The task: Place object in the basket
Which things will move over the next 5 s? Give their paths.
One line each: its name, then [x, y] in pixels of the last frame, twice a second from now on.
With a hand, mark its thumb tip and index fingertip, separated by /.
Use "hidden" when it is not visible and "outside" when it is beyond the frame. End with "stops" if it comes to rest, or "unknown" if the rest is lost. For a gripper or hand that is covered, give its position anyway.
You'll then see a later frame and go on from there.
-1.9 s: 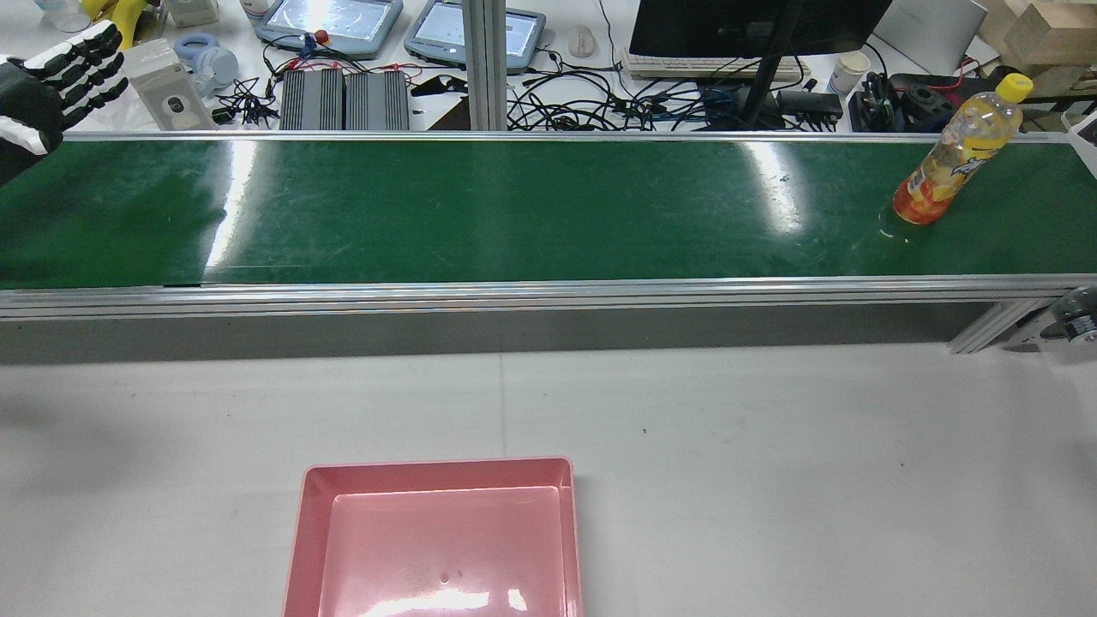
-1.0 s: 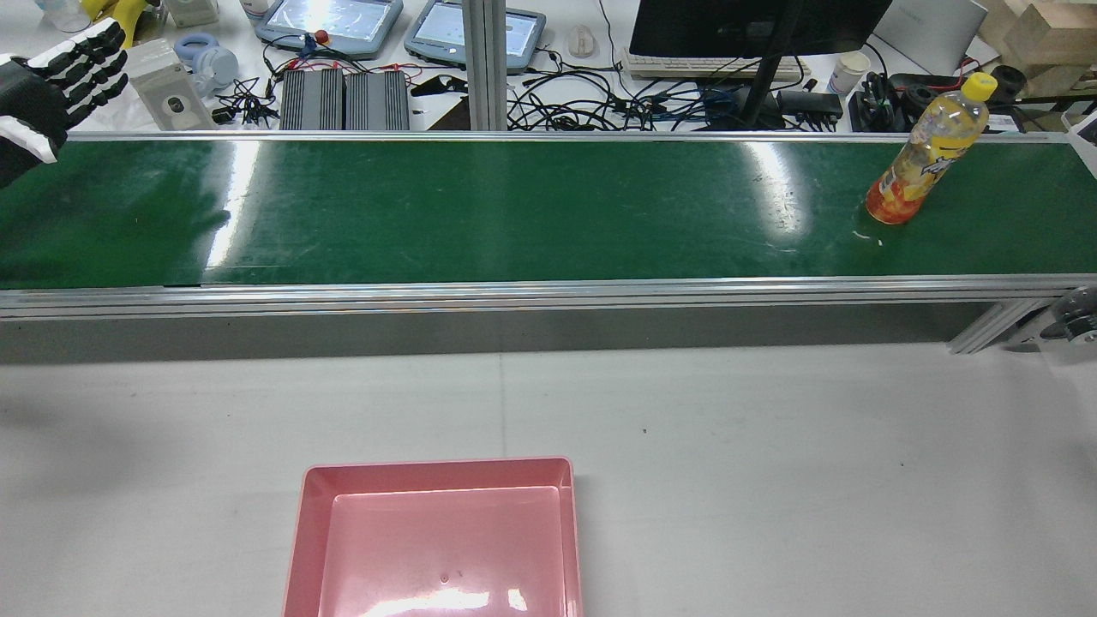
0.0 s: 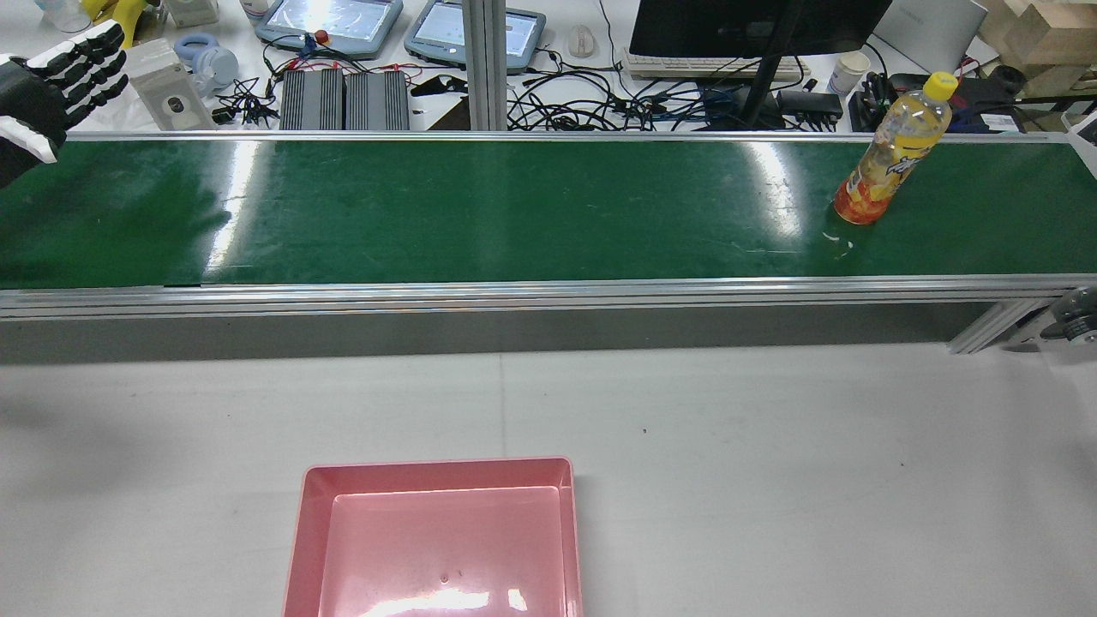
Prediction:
iced tea bottle with yellow cap: [895, 153] [878, 153] [860, 153] [844, 153] [827, 153] [810, 153] [793, 152] [776, 151] [760, 151] [743, 151] [723, 151]

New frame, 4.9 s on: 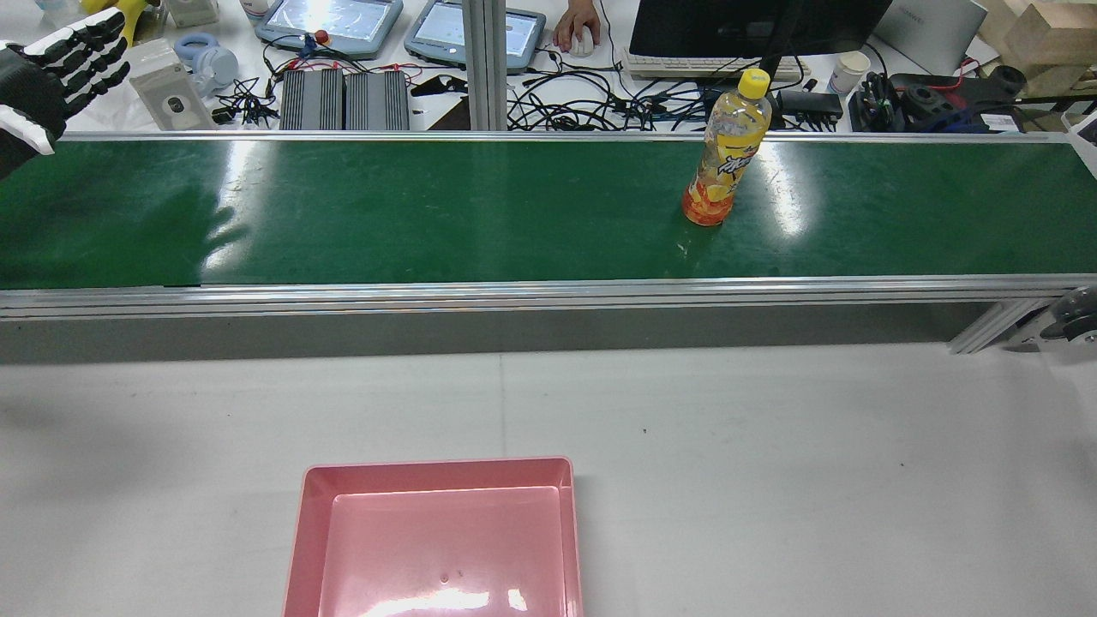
iced tea bottle with yellow cap: [727, 151] [710, 151] [692, 151] [673, 151] [655, 151] [636, 151] [618, 151] [601, 151] [584, 151] [567, 151] [547, 151]
black and white robot hand: [51, 153]/[118, 9] [51, 147]/[120, 2] [54, 150]/[122, 6] [56, 152]/[123, 9] [61, 155]/[126, 15] [62, 157]/[127, 16] [62, 158]/[127, 17] [64, 159]/[130, 20] [71, 164]/[137, 25] stops

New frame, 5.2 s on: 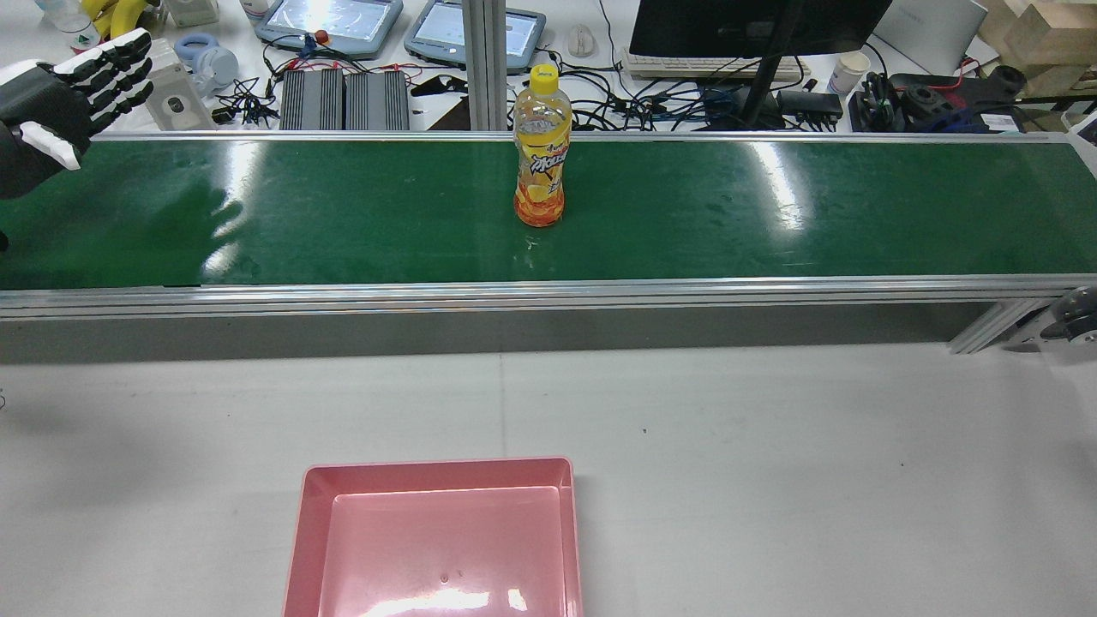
iced tea bottle with yellow cap: [542, 151] [521, 149] [503, 149] [485, 149] [467, 149] [449, 149] [430, 149] [410, 149] [390, 148] [369, 147] [348, 147]
black and white robot hand: [77, 168]/[144, 31] [80, 168]/[146, 29] [90, 175]/[148, 29] [94, 177]/[149, 29] [94, 177]/[149, 29] [93, 177]/[149, 29] [112, 189]/[170, 43] [158, 200]/[215, 58] [211, 194]/[261, 58] [238, 193]/[284, 58] [255, 195]/[297, 57]

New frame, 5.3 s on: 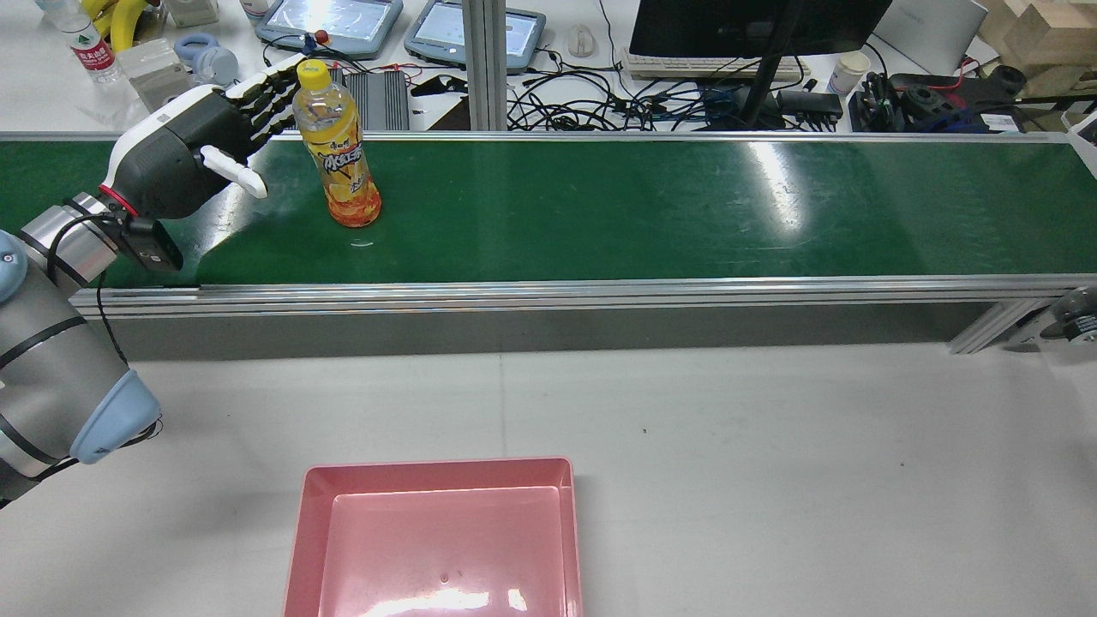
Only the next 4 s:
iced tea bottle with yellow cap: [336, 147] [316, 147] [295, 147] [297, 150] [315, 162] [341, 195] [380, 287] [414, 366] [392, 397]
black and white robot hand: [264, 195]/[305, 57] [276, 192]/[319, 55] [284, 185]/[332, 53] [308, 167]/[337, 107] [327, 176]/[355, 138] [349, 214]/[385, 180] [385, 318]/[427, 279] [417, 408]/[466, 356] [401, 464]/[496, 338]

